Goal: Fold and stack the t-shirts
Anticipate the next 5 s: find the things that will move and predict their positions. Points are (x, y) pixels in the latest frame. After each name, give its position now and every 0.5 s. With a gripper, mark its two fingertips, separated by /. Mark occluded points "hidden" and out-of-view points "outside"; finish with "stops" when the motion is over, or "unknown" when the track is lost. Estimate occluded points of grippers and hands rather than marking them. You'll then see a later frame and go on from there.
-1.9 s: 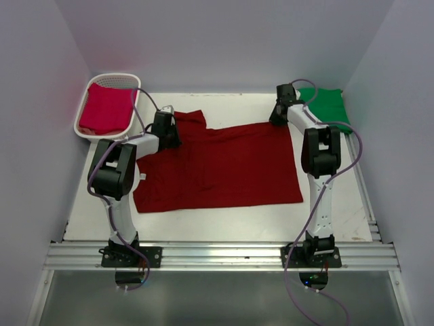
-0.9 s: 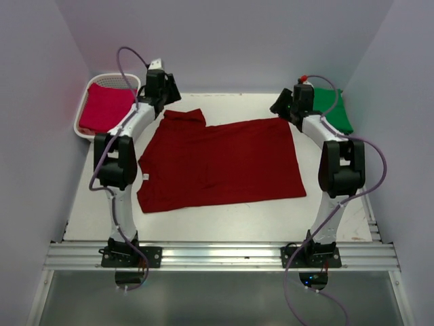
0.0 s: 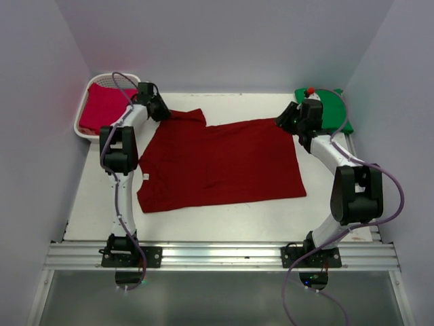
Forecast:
robot's left gripper: (167, 116)/(171, 113) (167, 115)/(168, 114) (162, 116)/(167, 113) (159, 111)/(164, 107) (158, 112)/(163, 109) (155, 117)/(160, 113) (160, 115)/(163, 112) (163, 113)/(163, 113) (161, 102)/(161, 102) stops
robot's right gripper: (276, 120)/(282, 122) (278, 121)/(280, 122) (278, 121)/(280, 122) (278, 124)/(280, 125) (278, 124)/(280, 126) (278, 125)/(280, 126) (278, 125)/(280, 126) (278, 126)/(278, 126) (278, 109)/(287, 113) (282, 114)/(288, 117) (287, 114)/(293, 117)

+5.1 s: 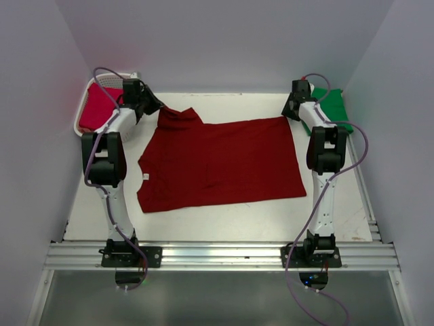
dark red t-shirt: (219, 161) (219, 161) (219, 161) (220, 159) (220, 167) (220, 172) (221, 175) stops
robot's left gripper: (163, 104)/(163, 104) (164, 104)/(164, 104) (164, 104)/(164, 104) (162, 97)/(162, 97) (158, 121)/(158, 121) (150, 142)/(150, 142) (150, 157)/(150, 157) (148, 160)/(148, 160) (149, 176)/(152, 174) (145, 167)/(151, 162) (162, 162)/(162, 162)
robot's right gripper: (287, 114)/(293, 117) (282, 114)/(287, 117) (286, 117)/(286, 117) (294, 112)/(294, 112) (297, 133)/(297, 133) (299, 142)/(299, 142) (299, 149)/(299, 149) (300, 149)/(300, 149) (298, 155)/(303, 157) (299, 147)/(299, 147) (289, 150)/(289, 150)

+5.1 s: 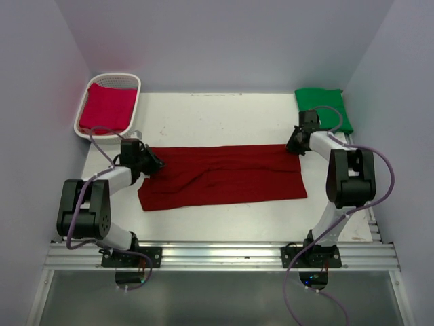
dark red t-shirt: (221, 175) (221, 168) (220, 158) stops
robot's left gripper: (165, 164)/(165, 164) (168, 153)/(168, 153) (167, 130)/(169, 129) (179, 147)/(195, 146) (178, 161)/(193, 163) (177, 162)/(185, 164) (179, 158)/(183, 159) (189, 139)/(193, 140) (179, 136)/(191, 137) (173, 128)/(193, 128) (180, 159)/(197, 161)
robot's right gripper: (288, 151)/(288, 151) (286, 143)/(286, 143) (278, 123)/(284, 126) (230, 141)/(240, 141) (231, 153)/(240, 153) (233, 155)/(240, 155) (235, 155)/(240, 155) (234, 155)/(237, 155) (233, 155)/(235, 155) stops

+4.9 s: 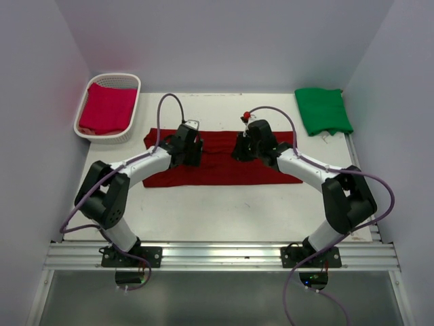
robot's left gripper: (179, 158)/(196, 160) (179, 161)/(194, 163) (178, 157)/(193, 158) (185, 153)/(188, 153) (185, 134)/(185, 134) (179, 131)/(179, 131) (177, 134)/(177, 134) (177, 134)/(178, 134) (178, 135)/(178, 135) (179, 137)/(180, 137) (165, 137)/(182, 135)
robot's right gripper: (232, 156)/(234, 155) (231, 156)/(233, 156) (232, 156)/(233, 156) (233, 157)/(233, 157) (230, 158)/(230, 158) (207, 147)/(209, 147) (189, 146)/(191, 146) (185, 143)/(188, 142) stops

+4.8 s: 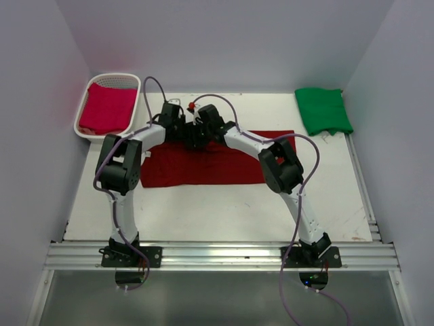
robot's left gripper: (172, 137)/(184, 136) (163, 131)/(182, 126) (159, 133)/(177, 126) (156, 134)/(175, 126) (155, 136)/(174, 128) (155, 135)/(173, 127) (154, 136)/(173, 128) (155, 138)/(174, 130) (161, 153)/(180, 147) (169, 173)/(184, 169) (173, 174)/(185, 171)
robot's right gripper: (186, 145)/(191, 144) (182, 139)/(187, 137) (181, 142)/(186, 140) (183, 144)/(187, 142) (187, 143)/(187, 143) (190, 143)/(190, 143) (188, 149)/(188, 149) (187, 172)/(191, 170) (190, 168)/(197, 163) (212, 145)/(223, 142) (217, 152)/(226, 149)

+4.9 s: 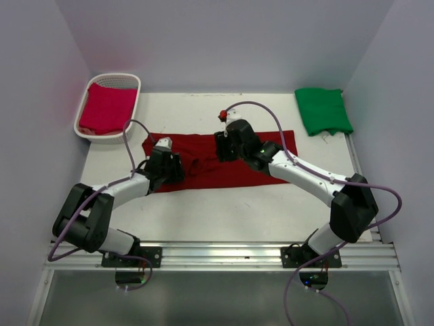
robot's left gripper: (172, 176)/(184, 173) (178, 168)/(190, 165) (184, 169)/(186, 169) (181, 165)/(181, 165) (173, 165)/(174, 164) (166, 171)/(167, 171) (150, 178)/(173, 174) (148, 170)/(171, 164) (146, 168)/(170, 160) stops
robot's right gripper: (217, 153)/(226, 149) (218, 152)/(226, 149) (220, 152)/(227, 149) (221, 153)/(228, 150) (222, 152)/(228, 150) (222, 154)/(228, 152) (214, 165)/(220, 163) (191, 169)/(196, 167) (189, 177)/(194, 174) (189, 175)/(194, 173) (193, 177)/(195, 176)

